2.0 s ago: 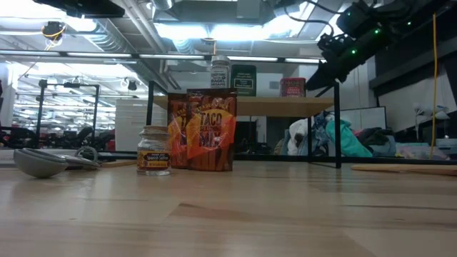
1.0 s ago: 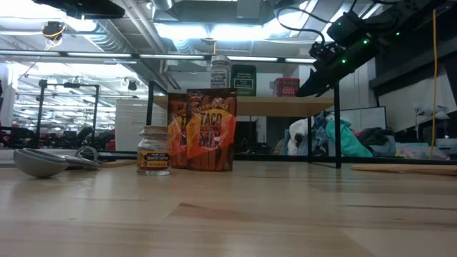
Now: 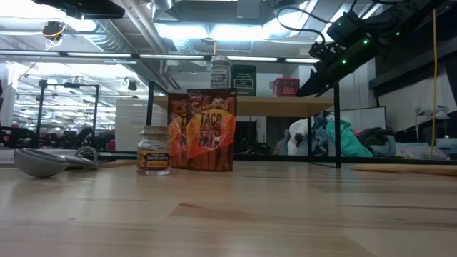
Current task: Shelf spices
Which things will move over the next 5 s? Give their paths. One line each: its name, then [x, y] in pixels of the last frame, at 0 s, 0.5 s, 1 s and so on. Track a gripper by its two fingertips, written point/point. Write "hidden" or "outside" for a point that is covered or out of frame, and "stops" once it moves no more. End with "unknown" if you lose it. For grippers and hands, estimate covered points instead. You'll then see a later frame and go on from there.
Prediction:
red smoked paprika tin: [286, 90] [285, 90] [281, 89] [281, 89] [279, 88] [278, 88] [278, 76] [271, 56] [251, 129] [245, 148] [244, 148]
orange taco seasoning pouch: [211, 130] [211, 130] [211, 130] [211, 130] [211, 130] [211, 130] [211, 130] [211, 130] [188, 124] [182, 122] [182, 121]
small glass saffron jar: [154, 151] [154, 151] [154, 151] [154, 151] [154, 151] [154, 151] [154, 151] [154, 151] [147, 151] stops
robot's right gripper: [296, 95]/[299, 96] [292, 90]/[295, 90] [285, 87]/[286, 87] [284, 89]/[285, 90] [284, 87]/[284, 89] [284, 86]/[284, 89] [285, 71]/[284, 76] [282, 45]/[281, 52] [283, 33]/[283, 33] [285, 31]/[285, 32] [306, 29]/[304, 32]

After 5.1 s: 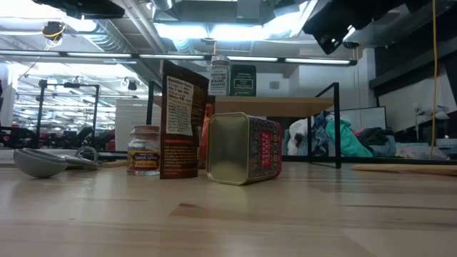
orange taco seasoning pouch: [182, 121] [182, 121] [182, 121] [182, 121] [182, 121] [182, 121] [182, 121] [181, 121] [184, 122] [188, 122] [193, 123]
robot's left gripper: [123, 15]/[125, 14] [123, 16]/[125, 13] [131, 55]/[132, 50] [144, 65]/[139, 56] [134, 63]/[133, 62] [156, 84]/[156, 84] [166, 89]/[166, 89] [167, 87]/[167, 87] [171, 92]/[171, 92] [188, 98]/[188, 98] [192, 96]/[191, 96]
robot's right gripper: [306, 27]/[304, 30] [301, 28]/[299, 31] [297, 72]/[296, 75] [295, 113]/[293, 116] [279, 94]/[278, 96] [260, 87]/[260, 87] [230, 97]/[230, 98] [207, 105]/[207, 105] [201, 111]/[201, 111] [199, 108]/[199, 108] [191, 95]/[191, 96]

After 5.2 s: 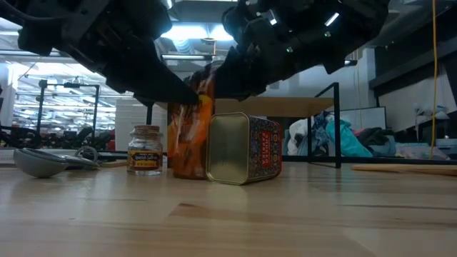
robot's left gripper: [196, 99]/[196, 99] [201, 102]/[201, 102] [204, 104]/[204, 104] [204, 106]/[204, 106] [204, 102]/[204, 102] [204, 96]/[204, 96] [201, 90]/[201, 90] [195, 66]/[195, 66] [185, 63]/[185, 63] [162, 65]/[162, 65] [186, 111]/[186, 111]
robot's right gripper: [190, 95]/[190, 95] [169, 119]/[169, 119] [165, 114]/[165, 114] [167, 116]/[167, 116] [166, 113]/[166, 113] [171, 122]/[171, 122] [171, 122]/[171, 122] [180, 114]/[180, 114] [208, 109]/[208, 109] [247, 120]/[247, 120] [265, 143]/[265, 143]

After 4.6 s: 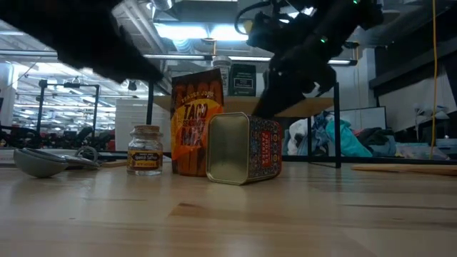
red smoked paprika tin: [244, 148] [244, 148] [242, 147] [237, 143] [232, 140] [229, 129] [227, 112] [249, 102] [253, 134] [253, 142] [253, 142]
small glass saffron jar: [145, 151] [145, 151] [144, 151] [142, 151] [140, 151] [136, 151] [135, 151] [137, 150] [135, 150] [130, 150] [129, 151]
robot's left gripper: [162, 79]/[162, 78] [196, 110]/[196, 110] [222, 139]/[222, 139] [220, 141]/[220, 141] [219, 141]/[219, 141] [217, 144]/[217, 144] [215, 146]/[215, 146] [212, 148]/[212, 148] [208, 144]/[208, 144] [223, 117]/[223, 117] [251, 76]/[251, 76]
robot's right gripper: [252, 125]/[252, 125] [267, 145]/[267, 145] [259, 139]/[259, 139] [254, 127]/[254, 127] [242, 111]/[242, 111] [240, 94]/[240, 95] [232, 72]/[232, 73] [240, 49]/[240, 49] [243, 66]/[243, 66] [247, 73]/[247, 74] [277, 102]/[277, 102]

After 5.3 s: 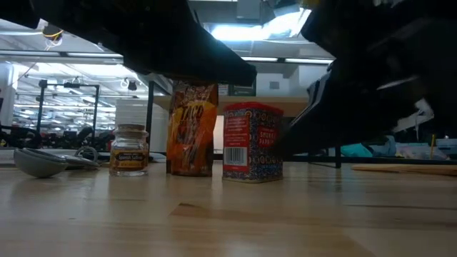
robot's left gripper: [250, 75]/[250, 75] [250, 75]/[250, 75] [249, 74]/[248, 74] [243, 55]/[243, 55] outside [233, 29]/[233, 29] [186, 16]/[187, 16] [146, 28]/[146, 28] [122, 50]/[122, 50] stops
robot's right gripper: [270, 153]/[270, 153] [251, 179]/[251, 179] [243, 176]/[244, 176] [249, 170]/[249, 170] [241, 86]/[241, 87] [219, 52]/[215, 70] [239, 55]/[238, 56] [273, 33]/[275, 30] [277, 64]/[280, 61] [262, 94]/[264, 93] [250, 87]/[252, 89]

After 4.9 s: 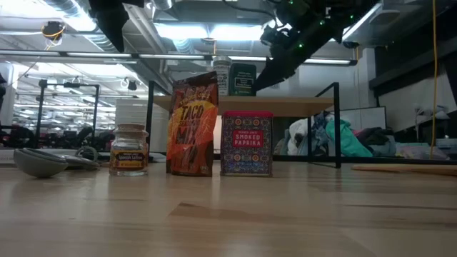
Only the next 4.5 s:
green black pepper tin: [243, 83] [243, 82] [252, 67] [264, 50] [276, 32] [301, 77] [321, 119] [318, 143] stops
robot's left gripper: [121, 51]/[121, 51] [121, 51]/[121, 51] [119, 54]/[119, 54] [118, 57]/[118, 57] [118, 57]/[118, 57] [118, 57]/[118, 57] [126, 56]/[126, 56] [126, 57]/[126, 57] [133, 57]/[133, 57] [169, 54]/[170, 54]
robot's right gripper: [252, 89]/[254, 90] [240, 88]/[242, 91] [239, 91]/[240, 93] [254, 56]/[254, 60] [272, 44]/[270, 51] [315, 82]/[314, 89] [313, 136]/[313, 139] [310, 158]/[310, 160] [306, 137]/[303, 141] [312, 109]/[305, 112]

